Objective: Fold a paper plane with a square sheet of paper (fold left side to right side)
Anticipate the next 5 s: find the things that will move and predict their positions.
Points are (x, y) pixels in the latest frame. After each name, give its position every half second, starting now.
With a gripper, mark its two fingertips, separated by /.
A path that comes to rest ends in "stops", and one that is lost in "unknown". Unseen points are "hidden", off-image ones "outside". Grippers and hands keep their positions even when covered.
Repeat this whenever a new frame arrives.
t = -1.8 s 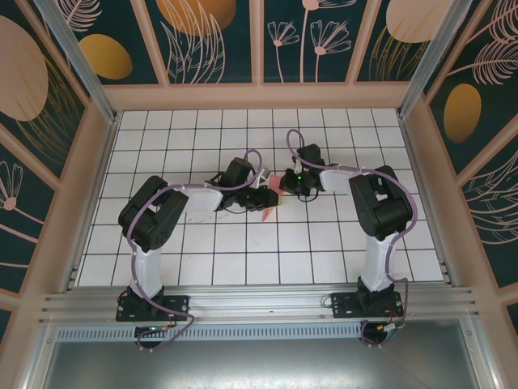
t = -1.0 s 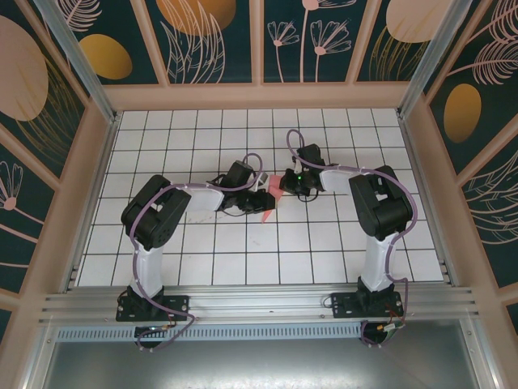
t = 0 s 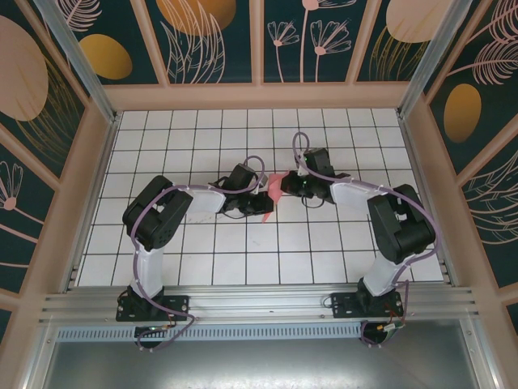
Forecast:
robot's right gripper: (281, 186)/(281, 186) (274, 194)/(274, 194) (275, 194)/(275, 194) (279, 189)/(279, 189) (290, 178)/(290, 178) (295, 171)/(295, 171) (291, 174)/(291, 174) (276, 192)/(277, 192) stops

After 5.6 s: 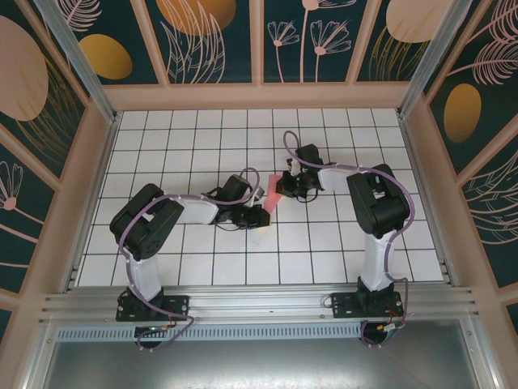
pink paper plane: (277, 191) (276, 191) (276, 191) (276, 191) (274, 190) (274, 189) (274, 189) (277, 192) (282, 200) (287, 207) (287, 207)
robot's left gripper: (269, 223)/(272, 223) (269, 204)/(271, 204) (272, 209)/(274, 208) (272, 212)/(274, 212) (264, 227)/(267, 227) (253, 193)/(257, 193) (240, 182)/(245, 182) (237, 179)/(242, 179) (232, 175)/(239, 175) (228, 176)/(241, 174) (224, 173)/(239, 170)
robot's right gripper: (276, 192)/(276, 192) (276, 192)/(276, 192) (276, 192)/(276, 192) (276, 192)/(276, 192) (275, 189)/(276, 189) (279, 165)/(292, 167) (268, 190)/(280, 192) (277, 188)/(277, 188) (291, 209)/(293, 209) (296, 199)/(307, 200) (282, 214)/(293, 214)

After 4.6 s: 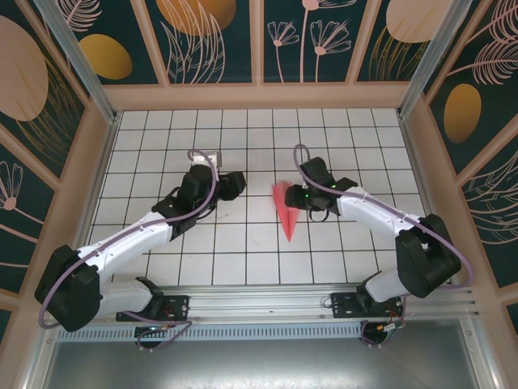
pink paper plane: (287, 207) (287, 207) (284, 207) (286, 179) (287, 164) (288, 168) (289, 170) stops
robot's left gripper: (227, 175)/(241, 173) (224, 173)/(239, 170) (221, 173)/(239, 169) (207, 166)/(233, 163) (203, 168)/(230, 166) (207, 171)/(233, 170) (205, 166)/(232, 164) (202, 167)/(227, 162) (156, 160)/(181, 147) (127, 185)/(155, 171) (132, 184)/(161, 176)
robot's right gripper: (289, 200)/(301, 201) (282, 215)/(292, 215) (280, 220)/(289, 219) (283, 194)/(285, 194) (287, 175)/(288, 175) (287, 181)/(290, 180) (287, 183)/(293, 182) (287, 179)/(297, 177) (334, 153)/(359, 156) (363, 177)/(390, 187) (352, 177)/(379, 181)

